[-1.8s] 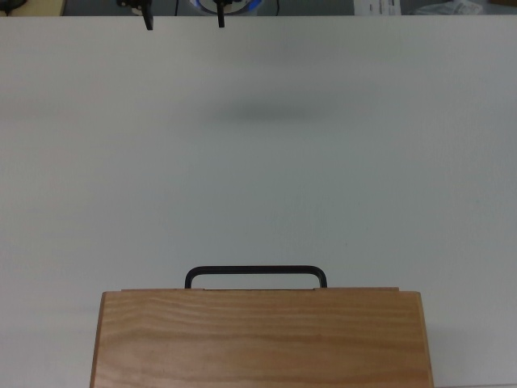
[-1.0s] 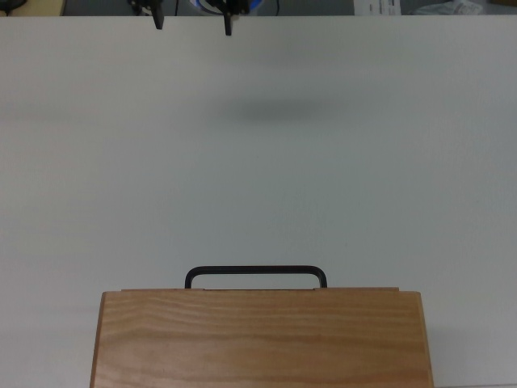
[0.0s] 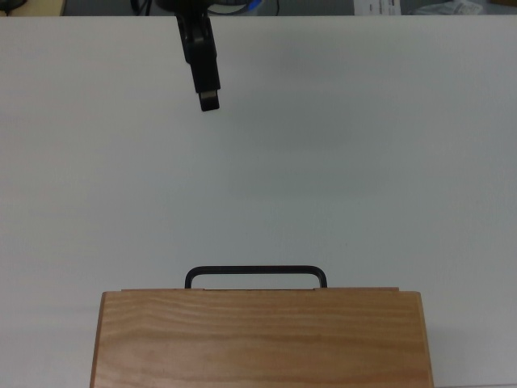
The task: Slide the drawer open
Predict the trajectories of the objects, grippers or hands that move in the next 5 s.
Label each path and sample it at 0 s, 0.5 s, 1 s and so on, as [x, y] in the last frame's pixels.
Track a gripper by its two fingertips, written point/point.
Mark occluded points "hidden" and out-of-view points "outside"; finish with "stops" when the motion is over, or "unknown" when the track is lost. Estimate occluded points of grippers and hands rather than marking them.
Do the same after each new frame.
wooden drawer with black handle: [262, 382] [262, 382] [262, 382] [262, 382] [261, 376] [261, 362] [261, 344] [261, 319] [261, 288] [263, 255] [265, 225]
gripper: [201, 66]/[210, 108] [215, 140]/[226, 179] [229, 191]/[244, 230] [232, 231]/[247, 269] [232, 251]/[243, 279] [239, 265]/[240, 271] [253, 251]/[254, 253] [253, 227]/[253, 230] [255, 193]/[255, 195] [256, 164]/[257, 166] [260, 132]/[260, 134]

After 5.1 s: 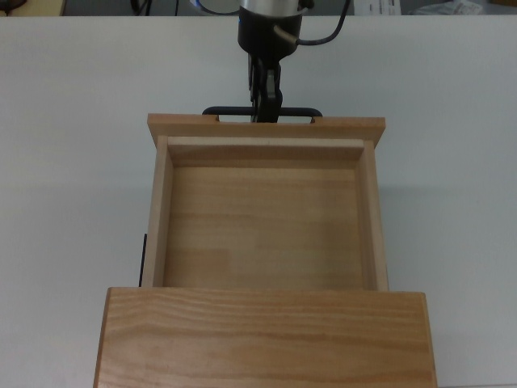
wooden drawer with black handle: [266, 218] [266, 202] [268, 200] [267, 203] stops
gripper: [260, 127]/[260, 129] [260, 111]/[260, 113] [261, 105]/[264, 113] [260, 86]/[274, 114] [258, 68]/[282, 101] [255, 57]/[302, 82] [233, 47]/[292, 59] [231, 47]/[291, 55] [231, 45]/[292, 51] [230, 42]/[291, 48] [230, 38]/[291, 44]

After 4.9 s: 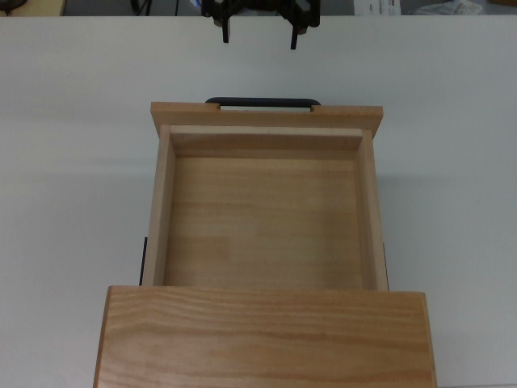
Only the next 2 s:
gripper: [230, 40]/[291, 46] [231, 32]/[292, 37] stops

